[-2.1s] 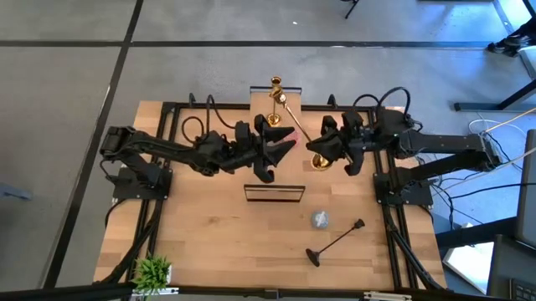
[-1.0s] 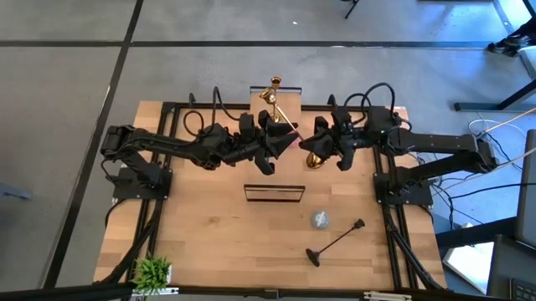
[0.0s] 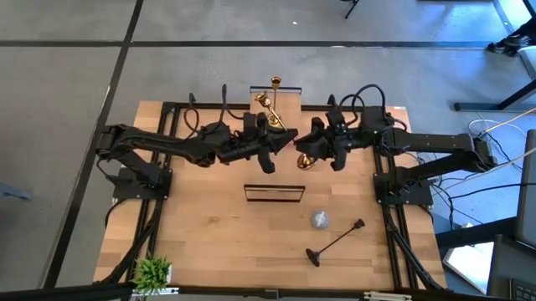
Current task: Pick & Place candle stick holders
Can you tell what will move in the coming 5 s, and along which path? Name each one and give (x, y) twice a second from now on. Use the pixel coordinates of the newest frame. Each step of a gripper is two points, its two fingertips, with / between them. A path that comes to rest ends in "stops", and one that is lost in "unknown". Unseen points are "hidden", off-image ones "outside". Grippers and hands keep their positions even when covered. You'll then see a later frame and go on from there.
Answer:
gold candlestick holder: (286, 132) (261, 127) (257, 125) (253, 122) (249, 112) (247, 102) (248, 106) (249, 108) (251, 110) stops
robot's left gripper: (297, 131)/(297, 132) (270, 126)/(271, 126) (262, 128)/(263, 128) (260, 121)/(260, 122) (256, 110)/(256, 111) (252, 100)/(253, 100) (255, 104)/(256, 104) (255, 111)/(255, 111) (257, 115)/(258, 116) stops
robot's right gripper: (296, 148)/(293, 144) (297, 156)/(293, 146) (313, 163)/(309, 153) (320, 173)/(318, 162) (328, 178)/(327, 167) (334, 180)/(334, 169) (335, 177)/(336, 166) (334, 174)/(335, 163) stops

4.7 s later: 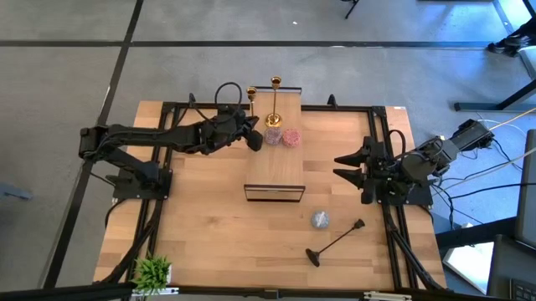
gold candlestick holder: (252, 112) (252, 112) (253, 114) (255, 116) (257, 120) (266, 132) (279, 145) (279, 138) stops
robot's left gripper: (258, 118)/(259, 118) (258, 118)/(259, 118) (259, 118)/(259, 119) (263, 122)/(263, 122) (262, 125)/(262, 125) (273, 135)/(274, 136) (287, 145)/(287, 146) (285, 138)/(285, 138) stops

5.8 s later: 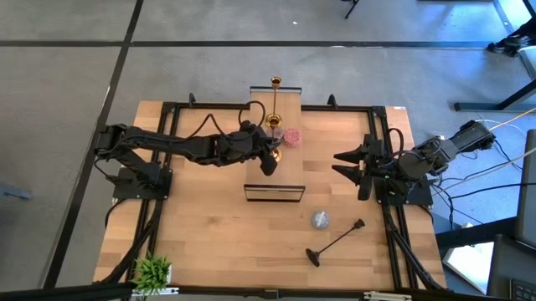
robot's left gripper: (278, 140)/(280, 143) (279, 140)/(281, 143) (277, 140)/(281, 146) (263, 142)/(268, 150) (244, 132)/(249, 136) (249, 113)/(249, 113) (251, 115)/(251, 115) (266, 120)/(266, 120) (270, 123)/(270, 123) (272, 123)/(272, 123) (275, 121)/(275, 121)
robot's right gripper: (332, 167)/(334, 157) (332, 167)/(334, 157) (332, 167)/(335, 157) (332, 166)/(335, 156) (327, 155)/(331, 146) (312, 135)/(317, 129) (309, 124)/(312, 122) stops

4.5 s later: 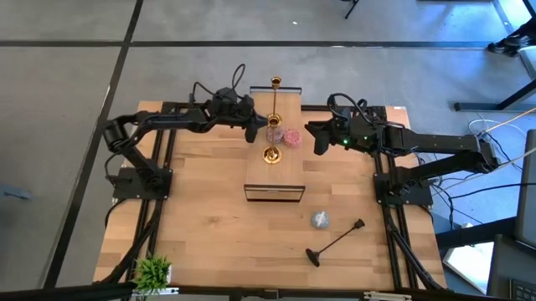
robot's left gripper: (272, 123)/(272, 123) (275, 121)/(275, 121) (274, 125)/(274, 125) (273, 127)/(273, 127) (265, 115)/(265, 115) (251, 124)/(251, 124) (242, 142)/(242, 142) (244, 175)/(244, 175) (240, 207)/(240, 207) (244, 232)/(244, 232) (246, 238)/(246, 238)
robot's right gripper: (305, 126)/(309, 123) (305, 126)/(309, 123) (305, 126)/(309, 123) (305, 126)/(309, 123) (305, 126)/(309, 123) (301, 144)/(304, 140) (308, 186)/(308, 179) (327, 225)/(326, 217) (334, 224)/(336, 214) (325, 233)/(330, 218) (320, 224)/(329, 209)

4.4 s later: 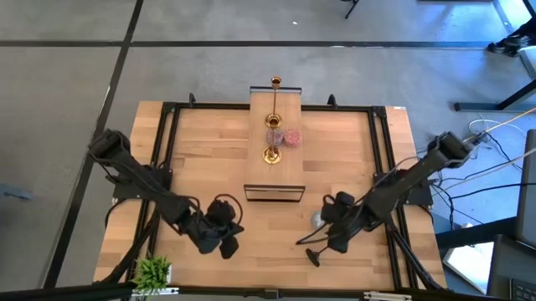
blue glass candle holder: (319, 219) hidden hidden hidden (319, 221) (319, 223) (306, 224) (274, 218) (257, 187) (260, 179) (260, 180)
robot's left gripper: (244, 229)/(244, 229) (246, 239)/(246, 239) (247, 236)/(247, 236) (246, 236)/(246, 236) (245, 237)/(246, 237) (245, 238)/(245, 238) (245, 234)/(245, 234) (230, 210)/(230, 210) (212, 198)/(212, 198) (212, 202)/(212, 202) (252, 199)/(252, 199)
robot's right gripper: (326, 233)/(329, 217) (321, 226)/(328, 211) (317, 224)/(329, 211) (314, 226)/(328, 213) (311, 226)/(326, 214) (312, 226)/(326, 217) (303, 232)/(315, 222) (264, 227)/(271, 213) (252, 199)/(250, 176) (254, 194)/(250, 169) (256, 196)/(250, 169)

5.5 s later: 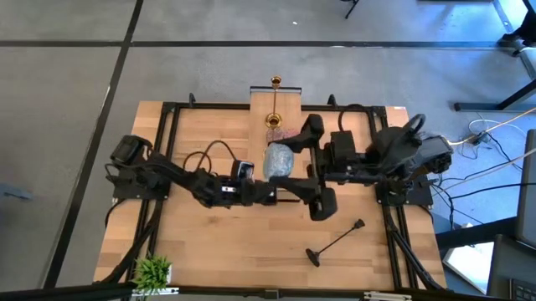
blue glass candle holder: (278, 161) (276, 161) (275, 161) (270, 154) (269, 154) (270, 160) (269, 163) (270, 168) (274, 168) (289, 184) (276, 166)
robot's left gripper: (272, 188)/(272, 188) (262, 187)/(262, 187) (275, 177)/(261, 176) (278, 176)/(255, 174) (278, 167)/(254, 165) (279, 165)/(255, 162) (280, 171)/(255, 169) (276, 176)/(259, 174) (279, 172)/(261, 170) (299, 190)/(288, 190) (278, 156)/(278, 166)
robot's right gripper: (270, 177)/(269, 145) (269, 177)/(269, 145) (267, 176)/(268, 144) (260, 167)/(264, 138) (260, 171)/(264, 142) (260, 175)/(263, 145) (259, 176)/(262, 146) (260, 182)/(262, 152) (268, 176)/(271, 144) (299, 157)/(307, 127) (301, 161)/(310, 135)

